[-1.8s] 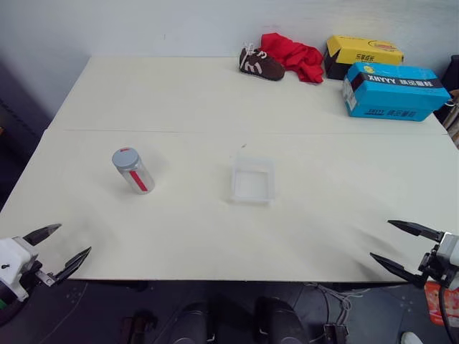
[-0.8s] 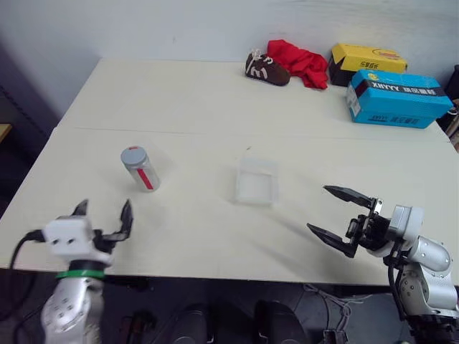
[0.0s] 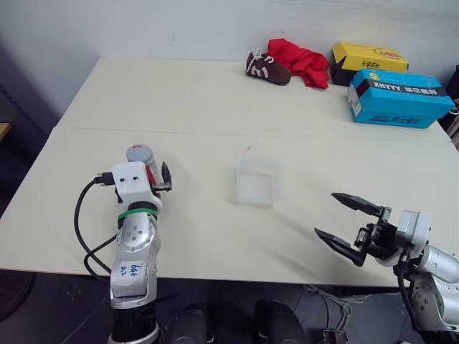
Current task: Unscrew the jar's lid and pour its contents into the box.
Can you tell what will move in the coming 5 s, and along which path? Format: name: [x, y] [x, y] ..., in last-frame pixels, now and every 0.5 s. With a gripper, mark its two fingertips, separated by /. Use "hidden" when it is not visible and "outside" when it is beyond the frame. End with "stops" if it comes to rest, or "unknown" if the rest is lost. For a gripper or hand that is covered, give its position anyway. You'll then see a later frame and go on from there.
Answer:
silver jar with red stripe: [146, 170] [148, 169] [148, 170] [143, 176] [200, 178] [215, 186] [230, 194] [241, 203] [240, 191] [239, 183] [238, 183]
gray lid with red mark: [139, 154] [141, 153] [141, 154] [133, 160] [199, 159] [215, 168] [232, 177] [243, 188] [241, 172] [241, 162] [240, 164]
left gripper: [125, 166]/[164, 161] [125, 167]/[162, 161] [128, 159]/[159, 153] [131, 164]/[153, 166] [203, 159]/[215, 186] [220, 167]/[229, 197] [236, 175]/[243, 207] [247, 184]/[253, 218] [245, 172]/[253, 200] [244, 164]/[254, 189] [243, 165]/[253, 189]
right gripper: [331, 193]/[314, 229] [337, 192]/[320, 226] [339, 198]/[321, 230] [341, 191]/[321, 224] [275, 150]/[263, 191] [256, 157]/[249, 194] [236, 163]/[236, 198] [225, 170]/[232, 206] [232, 146]/[227, 183] [234, 132]/[222, 171] [244, 136]/[235, 173]

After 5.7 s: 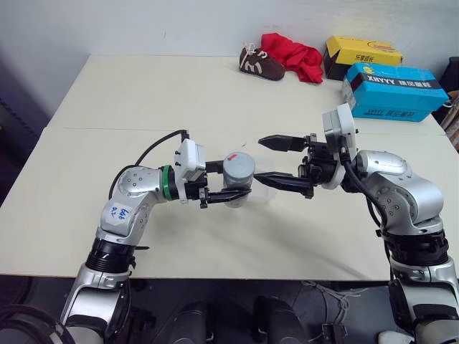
silver jar with red stripe: [237, 183] [238, 183] [239, 183] [237, 186] [237, 187] [238, 186] [226, 175] [221, 155] [231, 133] [258, 106] [268, 117]
gray lid with red mark: [239, 166] [240, 164] [240, 164] [238, 168] [238, 169] [240, 165] [325, 167] [362, 204] [369, 208] [373, 210] [377, 212]
left gripper: [242, 166]/[252, 191] [243, 166]/[253, 190] [244, 165]/[253, 189] [242, 168]/[251, 193] [242, 169]/[251, 193] [243, 168]/[253, 192] [230, 159]/[240, 183] [225, 141]/[236, 163] [234, 128]/[245, 141] [269, 110]/[277, 106] [280, 125]/[286, 122]
right gripper: [258, 141]/[252, 175] [230, 134]/[220, 172] [229, 137]/[220, 174] [237, 143]/[229, 178] [231, 150]/[225, 188] [226, 147]/[222, 172] [321, 151]/[308, 165] [364, 187]/[342, 202] [360, 186]/[341, 218] [357, 189]/[335, 220] [359, 187]/[334, 216]

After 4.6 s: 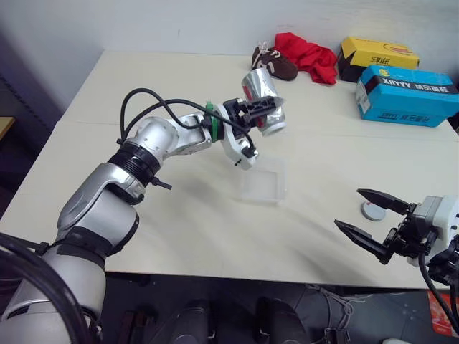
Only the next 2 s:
silver jar with red stripe: [263, 101] [266, 116] [231, 117] [167, 134] [115, 168]
gray lid with red mark: [374, 211] [377, 212] [369, 208] [362, 204] [366, 205]
left gripper: [276, 107]/[283, 100] [278, 123]/[285, 120] [236, 114]/[248, 116] [160, 123]/[182, 131] [103, 159]/[130, 161]
right gripper: [356, 190]/[334, 220] [358, 187]/[334, 216] [346, 182]/[324, 213] [323, 176]/[305, 212] [303, 177]/[290, 218]

